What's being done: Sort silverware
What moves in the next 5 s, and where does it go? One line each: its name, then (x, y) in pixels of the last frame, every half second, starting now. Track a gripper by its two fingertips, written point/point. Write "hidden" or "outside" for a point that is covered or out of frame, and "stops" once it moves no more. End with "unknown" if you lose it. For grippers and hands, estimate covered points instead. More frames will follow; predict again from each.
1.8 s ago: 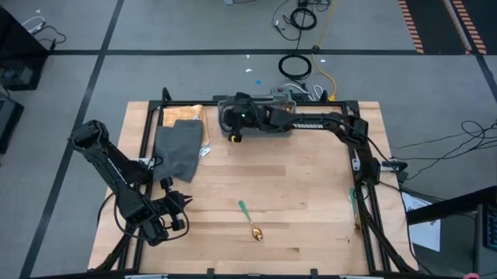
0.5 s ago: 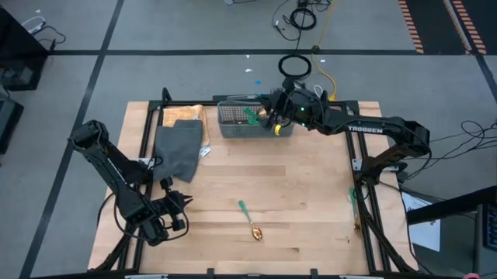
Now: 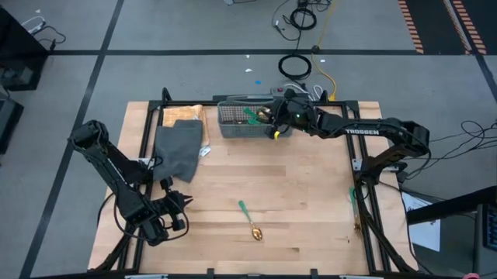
robot's right gripper: (261, 110)/(263, 106) (254, 114)/(259, 106) (242, 125)/(247, 117) (244, 125)/(249, 119) (251, 123)/(252, 121) (245, 124)/(245, 124) (242, 126)/(243, 123) (245, 127)/(248, 122) (248, 125)/(248, 125) (247, 128)/(248, 126) (249, 123)/(252, 119)

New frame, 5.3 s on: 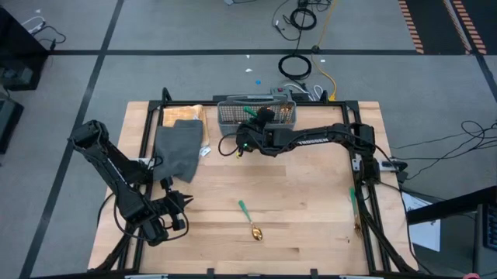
gray plastic basket: (256, 117) (254, 116) (245, 120) (236, 124) stops
robot's right gripper: (249, 122)/(251, 119) (250, 121)/(250, 121) (241, 121)/(241, 121) (224, 125)/(224, 125) (217, 121)/(218, 121) (225, 115)/(225, 115) (228, 112)/(228, 112) (235, 112)/(235, 112) (237, 111)/(241, 108) (241, 107)/(244, 101) (244, 111)/(245, 104)

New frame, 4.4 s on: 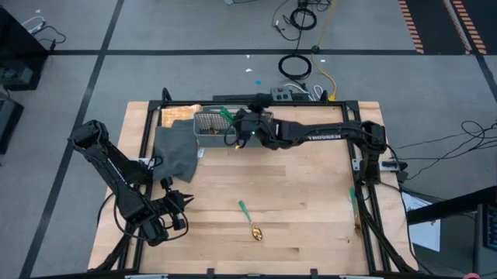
gray plastic basket: (234, 126) (234, 126) (234, 126) (236, 125) (240, 123) (243, 121) (244, 121) stops
robot's right gripper: (242, 107)/(245, 101) (242, 111)/(244, 105) (248, 108)/(249, 105) (251, 108)/(251, 108) (260, 103)/(260, 103) (265, 95)/(265, 95) (260, 83)/(260, 83) (238, 158)/(238, 158) (243, 150)/(243, 150) (250, 141)/(250, 141) (253, 134)/(253, 134)

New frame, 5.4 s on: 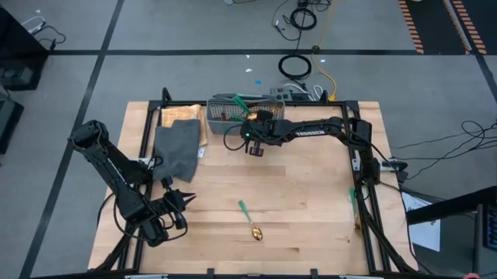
gold spoon with green handle: (251, 222) (251, 222) (251, 222) (251, 222) (252, 220) (258, 209) (266, 159) (264, 117) (258, 100) (250, 109) (247, 117)
robot's right gripper: (254, 131)/(254, 131) (247, 168)/(247, 168) (246, 214)/(247, 206) (248, 223)/(250, 215) (257, 222)/(259, 217) (260, 210)/(260, 210) (270, 154)/(270, 154) (270, 105)/(270, 105) (261, 99)/(261, 99) (256, 108)/(256, 108) (254, 117)/(252, 116)

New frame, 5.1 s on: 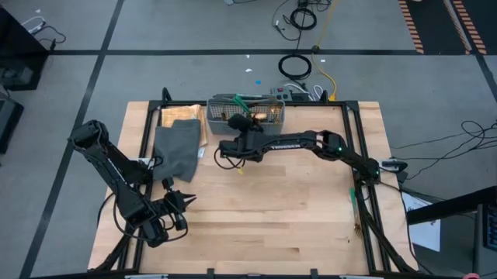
robot's left gripper: (195, 196)/(196, 198) (196, 195)/(196, 198) (197, 181)/(198, 184) (186, 184)/(186, 186) (170, 187)/(169, 190) (181, 187)/(180, 190) (184, 191)/(183, 193) stops
robot's right gripper: (254, 118)/(251, 116) (252, 111)/(248, 106) (276, 127)/(279, 118) (305, 142)/(307, 134) (316, 146)/(318, 139) (294, 193)/(294, 187) (335, 197)/(339, 192) (346, 206)/(353, 203) (349, 211)/(356, 209) (353, 215)/(354, 215) (332, 211)/(332, 211)

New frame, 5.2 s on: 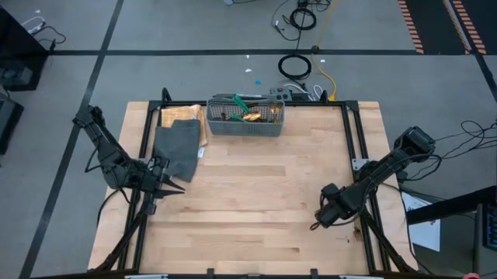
gold fork with green handle: (355, 215) (354, 215) (352, 215) (343, 211) (317, 177) (300, 133) (293, 115) (284, 111) (280, 110) (276, 111) (273, 111)
robot's right gripper: (335, 211)/(336, 211) (349, 215)/(356, 213) (351, 217)/(356, 216) (346, 216)/(346, 216) (307, 187)/(307, 187) (310, 127)/(310, 127) (290, 112)/(290, 112) (289, 102)/(289, 102) (282, 102)/(282, 102) (284, 106)/(281, 104) (285, 106)/(282, 103)

